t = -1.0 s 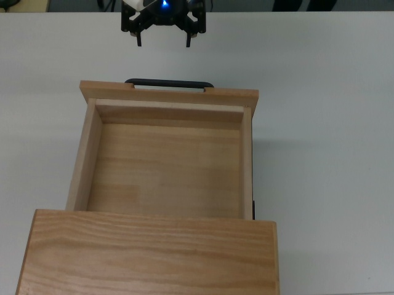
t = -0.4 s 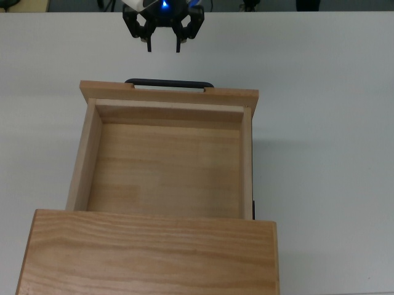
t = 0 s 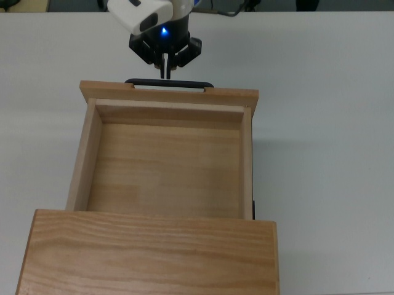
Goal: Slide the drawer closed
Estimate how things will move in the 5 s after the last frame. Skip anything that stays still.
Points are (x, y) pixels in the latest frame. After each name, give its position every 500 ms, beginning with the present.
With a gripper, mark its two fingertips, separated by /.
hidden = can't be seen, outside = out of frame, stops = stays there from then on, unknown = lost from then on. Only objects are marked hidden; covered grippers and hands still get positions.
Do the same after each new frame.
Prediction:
wooden drawer with black handle: (166, 159) (166, 159) (163, 184) (160, 218) (156, 250) (154, 273) (153, 279) stops
gripper: (163, 75)/(170, 76) (169, 95)/(170, 95) (169, 127)/(169, 127) (167, 171)/(167, 171) (150, 204)/(150, 204) (137, 222)/(138, 222) (136, 226)/(137, 226) (143, 186)/(144, 186) (147, 109)/(147, 109) (143, 55)/(156, 56) (131, 40)/(168, 40)

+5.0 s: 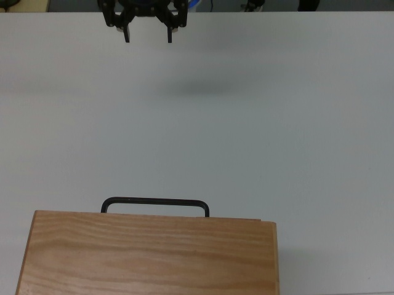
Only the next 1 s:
gripper: (131, 40)/(168, 40) (122, 27)/(169, 28) (122, 28)/(168, 29)

